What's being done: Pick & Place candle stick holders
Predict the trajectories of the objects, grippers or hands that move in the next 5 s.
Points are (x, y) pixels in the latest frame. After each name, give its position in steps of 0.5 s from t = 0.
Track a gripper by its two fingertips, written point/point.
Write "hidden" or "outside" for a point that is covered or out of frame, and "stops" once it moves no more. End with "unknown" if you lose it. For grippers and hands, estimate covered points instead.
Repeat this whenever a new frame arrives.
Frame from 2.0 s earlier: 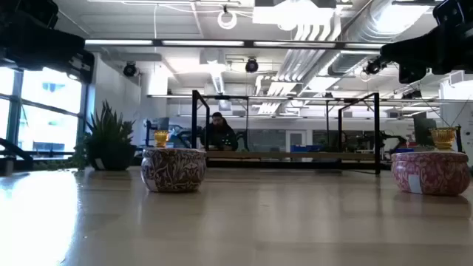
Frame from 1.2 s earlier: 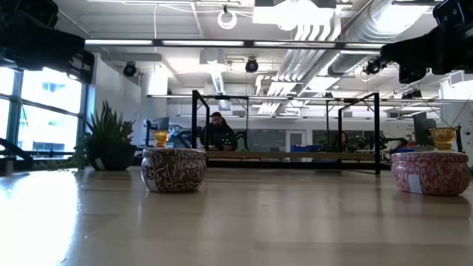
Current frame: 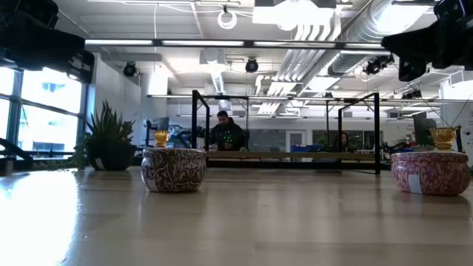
robot's left gripper: (82, 43)/(82, 43) (111, 53)/(109, 51) (124, 49)/(115, 26) (125, 48)/(114, 22) (125, 55)/(114, 31) (123, 55)/(108, 26) (122, 63)/(107, 36) (123, 64)/(109, 38) (123, 68)/(110, 43) (122, 66)/(107, 41) (122, 66)/(107, 40)
robot's right gripper: (382, 41)/(382, 41) (378, 39)/(376, 41) (374, 27)/(374, 39) outside/(378, 9) (382, 20)/(393, 29) (371, 52)/(387, 56) (435, 105)/(448, 102) (457, 123)/(466, 117) (429, 128)/(439, 125) (436, 138)/(446, 134) (431, 137)/(434, 136)

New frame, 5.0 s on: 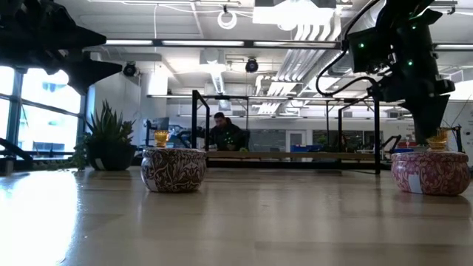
amber glass candlestick holder: (438, 159) (442, 158) (427, 141) (343, 97) (294, 74) (295, 78) (285, 117) (279, 130) (276, 136) stops
robot's left gripper: (122, 66)/(107, 40) (122, 68)/(106, 42) (120, 66)/(100, 40) (120, 66)/(100, 40) (119, 65)/(97, 39) (118, 67)/(97, 41) (119, 68)/(98, 43) (118, 68)/(97, 43) (118, 68)/(95, 43) (116, 68)/(91, 42) (113, 68)/(84, 41)
robot's right gripper: (431, 137)/(434, 136) (441, 138)/(442, 137) (426, 119)/(426, 119) (355, 71)/(355, 71) (304, 52)/(305, 52) (301, 60)/(301, 60) (287, 105)/(287, 105) (280, 115)/(280, 115) (275, 121)/(275, 121) (269, 121)/(271, 121) (266, 116)/(270, 116)

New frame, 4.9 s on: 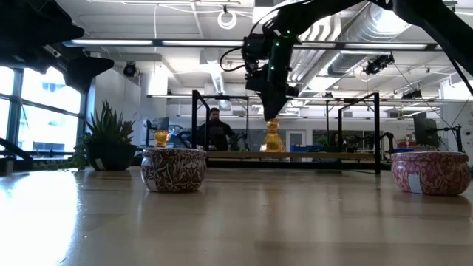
robot's left gripper: (113, 68)/(84, 41) (113, 68)/(84, 41) (113, 66)/(85, 36) (108, 68)/(77, 33) (78, 29)/outside (68, 8)/outside outside outside outside stops
robot's right gripper: (267, 120)/(270, 119) (260, 88)/(263, 89) (276, 57)/(278, 60) (295, 56)/(295, 59) (269, 42)/(271, 47) (275, 20)/(276, 26) outside outside outside outside outside

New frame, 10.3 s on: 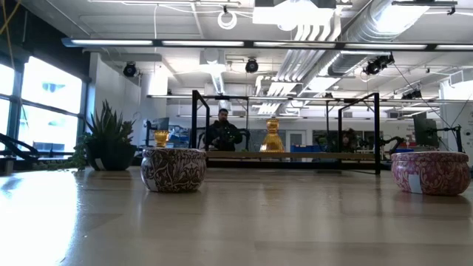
blue-grey patterned round candle tin: hidden hidden hidden (75, 93) (189, 54) (223, 59) (232, 99) (231, 119) (227, 132) (223, 138) (220, 141)
robot's left gripper: outside outside outside (108, 127)/(85, 96) (211, 71)/(207, 48) (230, 76)/(231, 64) (237, 112)/(240, 108) (232, 130)/(235, 127) (229, 140)/(232, 137) (222, 145)/(224, 142) (218, 151)/(220, 148)

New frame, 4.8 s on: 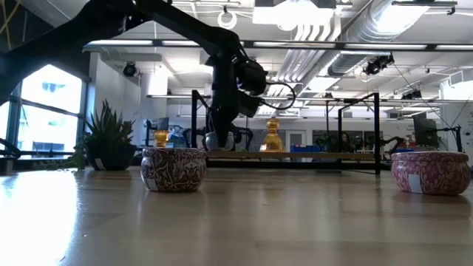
robot's left gripper: (218, 150)/(220, 148) (218, 151)/(221, 148) (218, 151)/(221, 150) (218, 151)/(221, 150) (217, 150)/(220, 152) (219, 149)/(221, 152) (220, 148)/(221, 152) (225, 145)/(226, 149) (231, 136)/(232, 137) (238, 100)/(239, 97) (205, 41)/(201, 34)

